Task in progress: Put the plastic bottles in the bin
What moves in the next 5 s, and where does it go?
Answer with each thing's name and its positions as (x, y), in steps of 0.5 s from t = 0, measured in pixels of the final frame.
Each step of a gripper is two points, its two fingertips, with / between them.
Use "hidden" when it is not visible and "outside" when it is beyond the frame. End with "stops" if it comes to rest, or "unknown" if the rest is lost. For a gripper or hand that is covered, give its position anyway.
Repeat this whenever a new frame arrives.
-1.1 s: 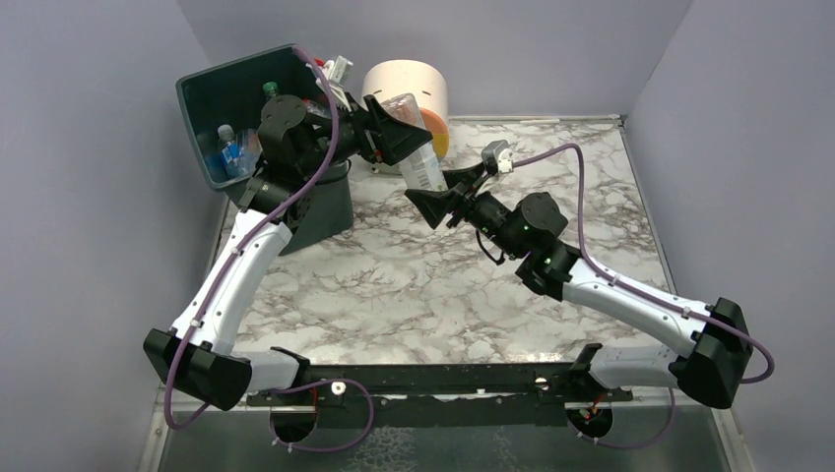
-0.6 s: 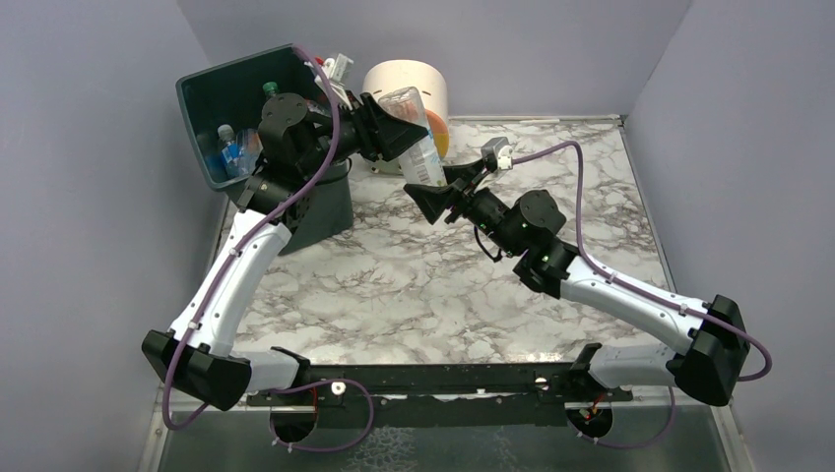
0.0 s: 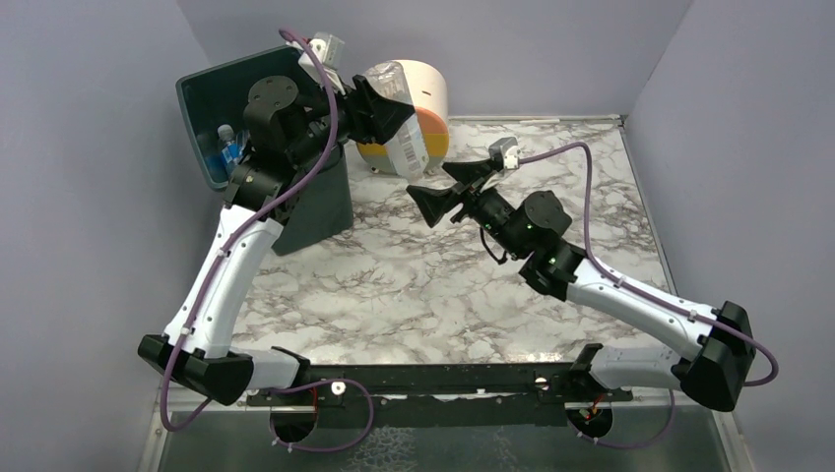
clear plastic bottle with white cap: (397, 119) (342, 87) (281, 86) (260, 117) stops
left gripper: (415, 110)/(385, 90) (359, 73)/(323, 56) (293, 69)/(261, 59) (274, 102)/(243, 94) (279, 102)/(248, 91) (292, 111)/(265, 86) (317, 165)/(283, 140) (322, 206)/(286, 183) (298, 225)/(265, 206) (274, 244)/(243, 229) (272, 233)/(240, 218)
right gripper: (407, 188)/(442, 164) (430, 201)/(467, 181) (433, 210)/(470, 193) (433, 211)/(470, 194) (439, 213)/(475, 199) (449, 213)/(480, 203) (458, 221)/(486, 211) (461, 229)/(487, 218) (456, 238)/(482, 224) (451, 246)/(478, 231) (449, 252)/(476, 236)

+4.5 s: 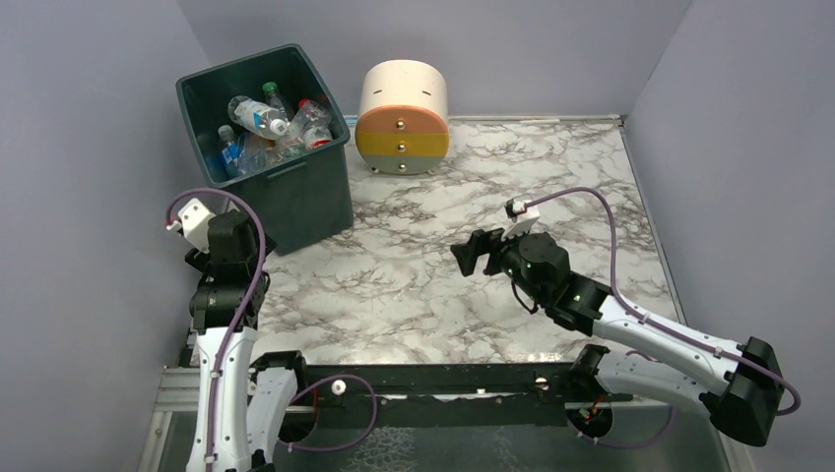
clear plastic bottle with white cap: (257, 117) (257, 117) (260, 113) (267, 106) (272, 95) (275, 87) stops
dark green bin: (273, 145) (273, 145) (277, 141) (285, 133) (290, 123) (294, 116) stops
left gripper: (274, 244)/(243, 229) (272, 233)/(240, 218) (272, 220)/(241, 207) (277, 207)/(247, 193) (283, 195)/(254, 174) (289, 190)/(255, 162) (299, 208)/(262, 178) (313, 237)/(288, 210) (322, 245)/(305, 220) (326, 244)/(310, 229) (328, 239)/(312, 236)
right gripper: (451, 246)/(478, 231) (449, 252)/(476, 236) (445, 257)/(470, 239) (431, 259)/(452, 236) (422, 257)/(440, 233) (442, 245)/(460, 222) (488, 235)/(504, 214) (517, 238)/(533, 212) (524, 239)/(538, 211) (524, 246)/(533, 220) (520, 251)/(527, 227)

